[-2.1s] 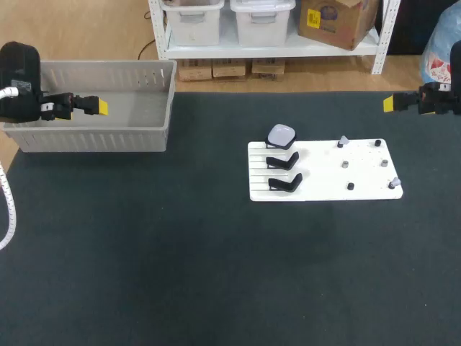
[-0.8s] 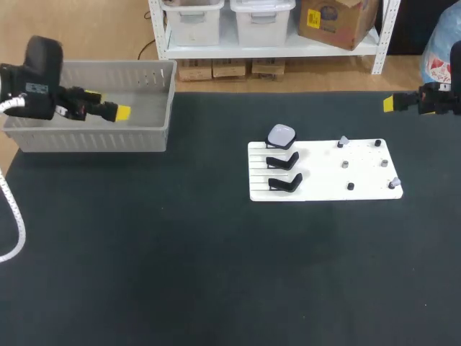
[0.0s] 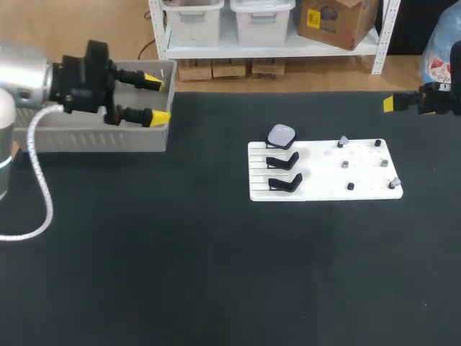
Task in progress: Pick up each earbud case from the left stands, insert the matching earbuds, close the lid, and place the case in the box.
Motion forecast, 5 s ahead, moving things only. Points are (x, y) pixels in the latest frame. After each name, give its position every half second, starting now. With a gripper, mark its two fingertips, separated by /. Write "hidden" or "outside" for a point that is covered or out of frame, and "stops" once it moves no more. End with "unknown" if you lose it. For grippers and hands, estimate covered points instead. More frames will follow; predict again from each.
robot's left gripper: (160, 87)/(167, 116) (176, 86)/(181, 113) (181, 93)/(184, 123) (216, 99)/(217, 129) (239, 111)/(238, 139) (255, 120)/(253, 147) (265, 128)/(265, 148) (271, 127)/(272, 142) (276, 129)/(275, 144) stops

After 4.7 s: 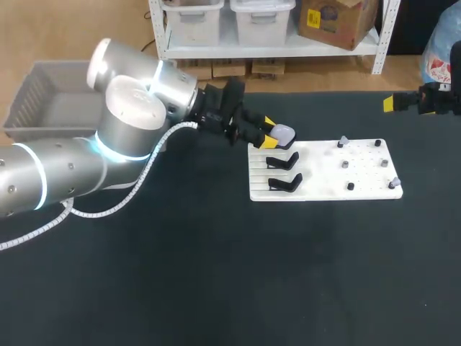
lavender earbud case: (281, 135) (281, 135) (279, 127) (277, 118) (275, 110) (274, 119) (272, 127) stops
robot's left gripper: (276, 131)/(276, 143) (278, 133)/(278, 144) (279, 133)/(279, 140) (277, 122)/(277, 129) (274, 110)/(273, 118) (273, 127)/(272, 135) stops
robot's right gripper: (387, 108)/(419, 110) (387, 108)/(419, 110) (387, 108)/(419, 110) (387, 108)/(419, 110) (387, 108)/(419, 110) (387, 108)/(419, 110) (387, 108)/(419, 110) (374, 124)/(405, 120) (348, 145)/(379, 136) (302, 144)/(337, 135) (277, 144)/(314, 137)

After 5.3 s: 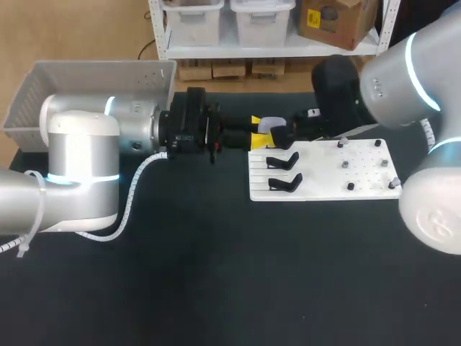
robot's right gripper: (272, 143)/(308, 137) (272, 137)/(308, 134) (276, 127)/(311, 125) (297, 114)/(333, 101) (357, 148)/(399, 128) (378, 179)/(419, 160) (385, 188)/(417, 175) (391, 187)/(409, 181) (390, 187)/(409, 181) (390, 186)/(407, 181) (392, 186)/(403, 182)

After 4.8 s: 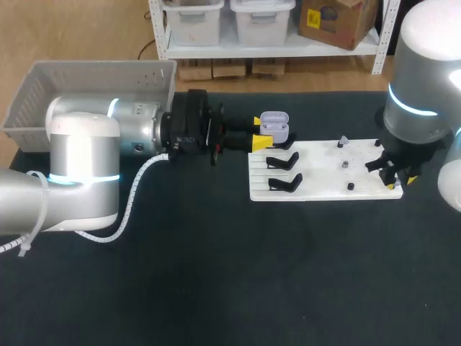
lavender earbud case: (274, 128) (274, 128) (274, 128) (274, 128) (277, 129) (288, 138) (290, 141) (292, 145) stops
lavender earbud: (395, 182) (390, 174) (384, 165) (361, 149) (352, 145) (342, 143) (332, 141) (321, 138) (314, 138) (306, 138) (300, 138)
robot's left gripper: (272, 129)/(272, 139) (272, 129)/(272, 139) (272, 129)/(272, 139) (272, 129)/(272, 139) (272, 129)/(272, 139) (288, 141)/(287, 151) (290, 147)/(290, 157) stops
robot's right gripper: (392, 186)/(405, 181) (393, 186)/(401, 183) (386, 172)/(394, 169) (357, 153)/(367, 151) (351, 149)/(361, 147) (337, 143)/(347, 143) (321, 141)/(331, 143) (319, 141)/(328, 143) (305, 139)/(314, 141) (299, 138)/(308, 140) (299, 140)/(308, 142)

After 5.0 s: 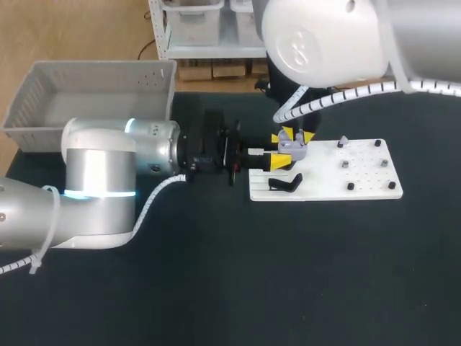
robot's right gripper: (299, 140)/(308, 142) (299, 142)/(308, 144) (293, 129)/(321, 134) (341, 112)/(369, 121) (347, 125)/(366, 131) (340, 134)/(358, 140) (339, 138)/(357, 143) (337, 141)/(352, 145) (339, 142)/(351, 146) stops

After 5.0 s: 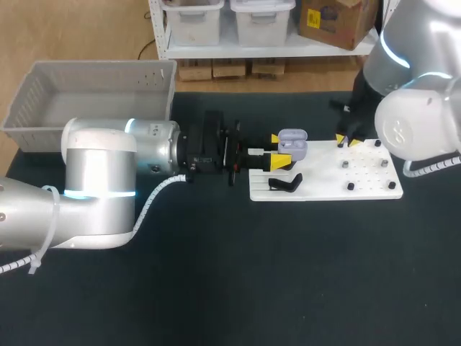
lavender earbud: (345, 140) (352, 125) (342, 118) (329, 118) (318, 124) (306, 133) (293, 138) (291, 140) stops
robot's right gripper: (341, 142)/(349, 144) (349, 126)/(356, 128) (347, 110)/(356, 110) (315, 130)/(324, 129) (313, 126)/(322, 126) (299, 136)/(308, 134) (288, 139)/(296, 138) (284, 141)/(293, 139) stops

